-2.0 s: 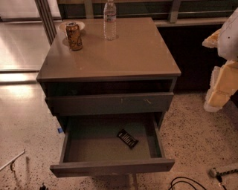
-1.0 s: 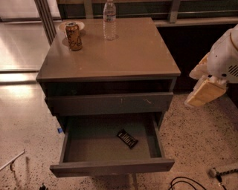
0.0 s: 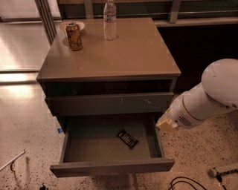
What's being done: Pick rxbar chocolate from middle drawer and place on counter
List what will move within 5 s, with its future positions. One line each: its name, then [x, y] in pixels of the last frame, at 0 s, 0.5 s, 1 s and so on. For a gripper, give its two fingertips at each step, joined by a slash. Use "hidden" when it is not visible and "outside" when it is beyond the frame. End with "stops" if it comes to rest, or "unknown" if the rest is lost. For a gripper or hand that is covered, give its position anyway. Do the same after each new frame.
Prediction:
robot gripper with yellow fingers: [158, 120]/[157, 126] [152, 126]/[150, 130] [146, 131]/[144, 135] [136, 127]/[135, 130] [136, 128]/[135, 131] [133, 132]/[132, 136] [132, 135]/[129, 139] [132, 136]/[129, 140] [132, 136]/[129, 140] [131, 135]/[128, 141] [131, 133]/[126, 141]

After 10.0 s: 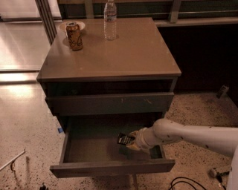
black rxbar chocolate bar: [129, 141] [128, 138] [128, 135] [130, 129] [132, 114] [132, 111] [131, 101] [131, 89] [130, 78] [129, 73] [127, 63]
robot gripper with yellow fingers: [129, 135]/[126, 146] [128, 130]/[125, 143] [129, 128]/[125, 140] [131, 122]/[127, 134] [134, 107]/[130, 118] [134, 104]/[130, 115] [133, 94]/[129, 104] [133, 82]/[129, 93] [133, 71]/[128, 82] [132, 66]/[127, 76] [129, 57]/[124, 66]

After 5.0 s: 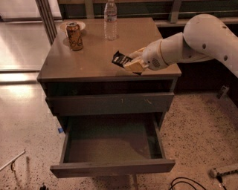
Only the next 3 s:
black rxbar chocolate bar: [127, 63] [126, 59] [126, 58] [126, 60] [126, 60] [124, 62] [123, 64]
robot gripper with yellow fingers: [129, 57]/[124, 66] [127, 53]/[122, 61] [128, 52]/[122, 60] [127, 54]/[122, 62] [127, 54]/[122, 62] [127, 54]/[121, 64] [127, 55]/[119, 71]

